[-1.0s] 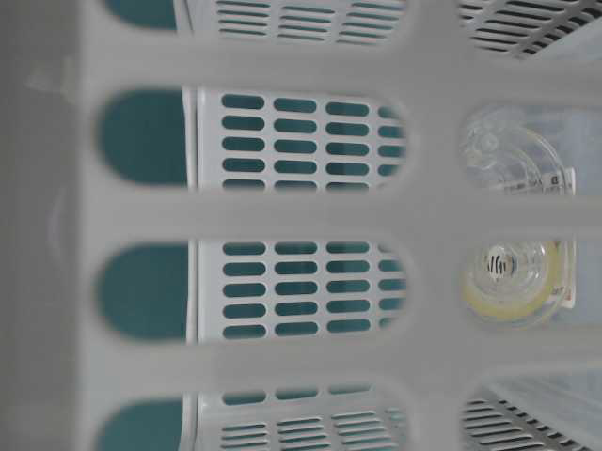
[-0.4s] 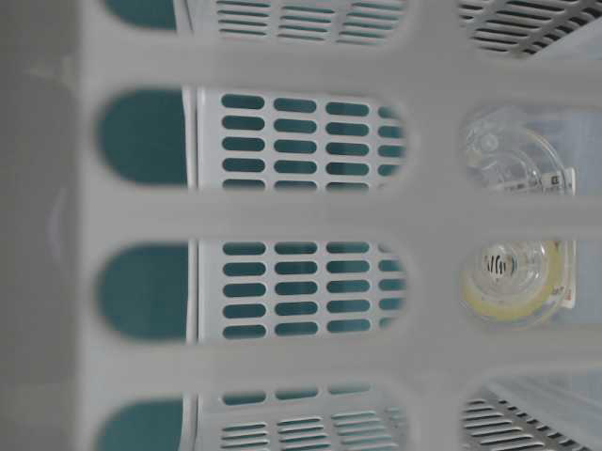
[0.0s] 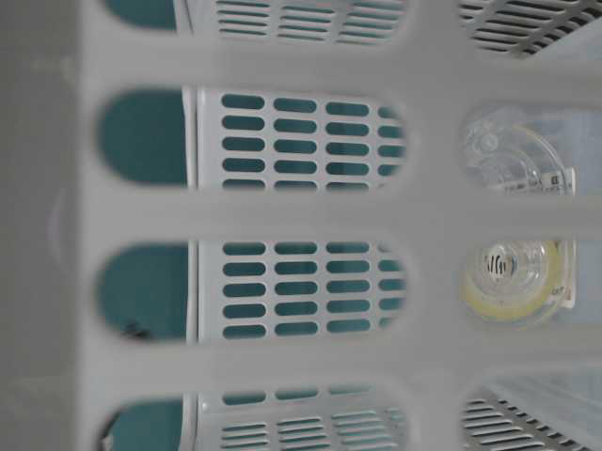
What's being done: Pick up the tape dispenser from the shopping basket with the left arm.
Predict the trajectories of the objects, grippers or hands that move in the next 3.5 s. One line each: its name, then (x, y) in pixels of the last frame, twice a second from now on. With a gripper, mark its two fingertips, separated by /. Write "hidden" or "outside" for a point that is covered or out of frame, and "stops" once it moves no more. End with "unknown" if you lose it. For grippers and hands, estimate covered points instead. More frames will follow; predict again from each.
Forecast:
clear tape dispenser with yellow tape: (510, 222) (510, 222) (510, 222) (243, 210) hidden hidden hidden hidden
black robot gripper: (134, 325)/(149, 335) (275, 280)/(278, 308) (537, 246)/(548, 277) (274, 238)/(281, 260) outside outside outside outside

